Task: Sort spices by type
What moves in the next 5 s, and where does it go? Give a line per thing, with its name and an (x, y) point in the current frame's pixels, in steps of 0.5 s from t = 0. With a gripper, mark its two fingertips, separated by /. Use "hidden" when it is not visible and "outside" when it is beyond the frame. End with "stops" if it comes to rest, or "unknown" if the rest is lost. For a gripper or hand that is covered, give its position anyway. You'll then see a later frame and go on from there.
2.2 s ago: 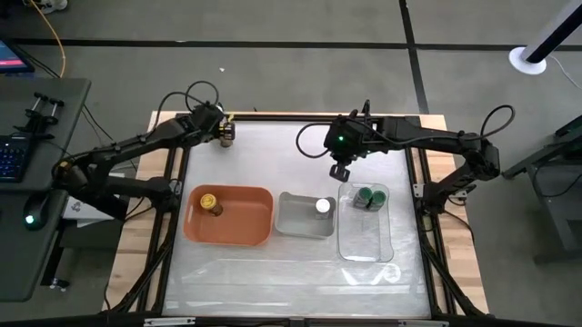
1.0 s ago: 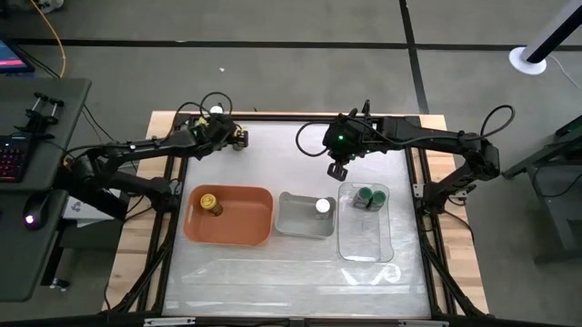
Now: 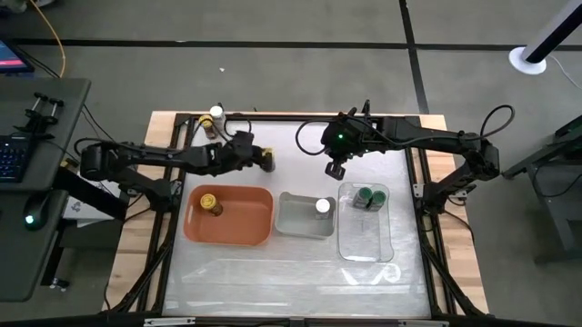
yellow-capped spice jar: (267, 161) (267, 161) (267, 161) (267, 161) (270, 161) (270, 162) (269, 161) (268, 160) (262, 161) (239, 166) hidden
robot's left gripper: (267, 150)/(267, 150) (271, 137)/(274, 142) (269, 138)/(273, 155) (269, 138)/(269, 156) (271, 138)/(270, 157) (273, 146)/(271, 164) (269, 149)/(268, 167) (271, 150)/(270, 164) (266, 139)/(266, 150) (230, 166)/(231, 179) (221, 194)/(221, 206)
robot's right gripper: (325, 153)/(325, 153) (329, 150)/(329, 150) (332, 152)/(332, 152) (334, 153)/(334, 153) (334, 152)/(334, 152) (333, 151)/(333, 151) (332, 151)/(332, 151) (332, 151)/(332, 151) (332, 151)/(332, 151) (330, 148)/(330, 148) (332, 142)/(332, 142)

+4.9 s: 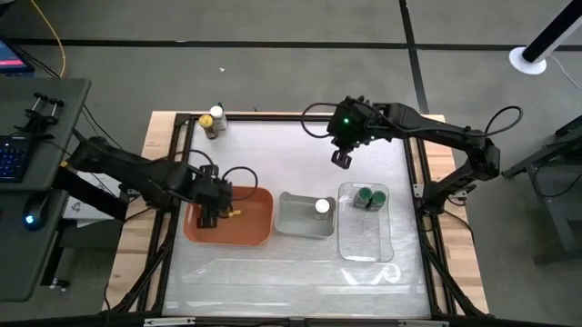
yellow-capped spice jar: (208, 126) (208, 126) (208, 126) hidden hidden hidden hidden hidden (283, 162) (286, 162) (287, 163)
robot's left gripper: (220, 193)/(220, 205) (219, 195)/(219, 206) (217, 195)/(218, 213) (225, 134)/(233, 150) (209, 115)/(209, 115) (199, 113)/(199, 113) (204, 119)/(204, 119) (217, 131)/(217, 131) (272, 148)/(272, 148) (292, 145)/(292, 145) (285, 142)/(291, 152)

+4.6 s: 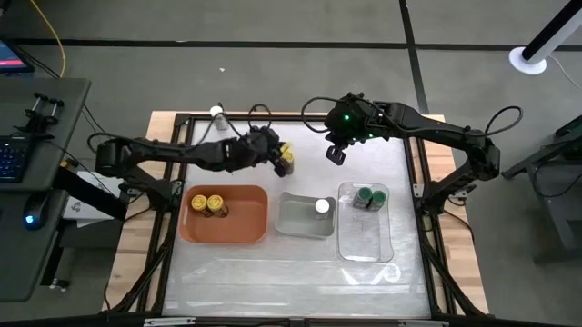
yellow-capped spice jar: (287, 163) (287, 163) (287, 163) (281, 165) (264, 172) (247, 179) (237, 191) (229, 204) stops
robot's left gripper: (288, 144)/(289, 145) (283, 140)/(290, 153) (284, 144)/(293, 159) (283, 150)/(291, 165) (284, 152)/(289, 160) (257, 155)/(258, 166) (235, 199)/(235, 211) (233, 195)/(234, 206) (230, 194)/(232, 211) (238, 184)/(240, 206) (211, 115)/(229, 120)
robot's right gripper: (326, 138)/(326, 138) (338, 143)/(338, 143) (348, 138)/(348, 138) stops

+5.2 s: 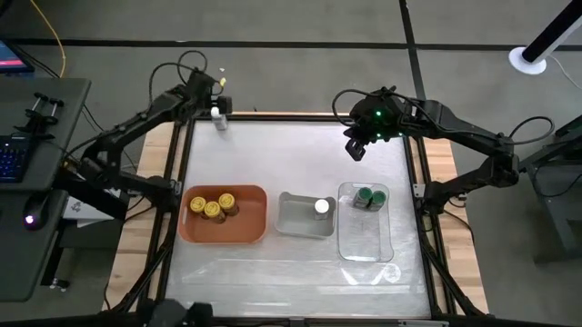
white-capped spice jar: (218, 118) (219, 118) (235, 117) (258, 127) (287, 185) (294, 205) (299, 206) stops
robot's left gripper: (206, 106)/(224, 106) (209, 115)/(226, 114) (214, 119)/(227, 118) (257, 118)/(263, 120) (291, 194)/(290, 204) (294, 202)/(292, 211) (299, 203)/(297, 214) (293, 184)/(290, 202) (260, 139)/(262, 145) (230, 158)/(230, 158) (228, 169)/(228, 169)
robot's right gripper: (344, 133)/(344, 133) (344, 134)/(344, 134) (345, 134)/(345, 134) (345, 135)/(345, 135) (346, 133)/(346, 133) (346, 133)/(346, 133) (347, 133)/(347, 133) (347, 134)/(347, 134) (348, 133)/(348, 133) (346, 138)/(346, 138) (359, 163)/(359, 163)

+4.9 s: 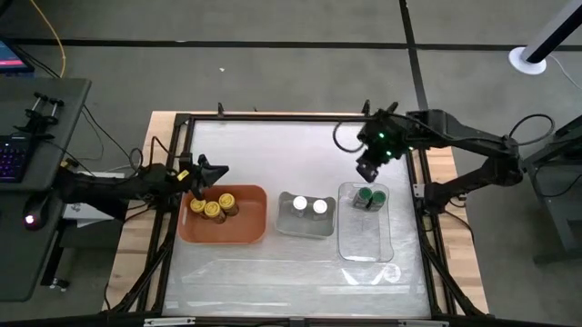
robot's right gripper: (354, 159)/(354, 159) (386, 171)/(386, 171) (361, 185)/(361, 185) (359, 191)/(359, 191) stops

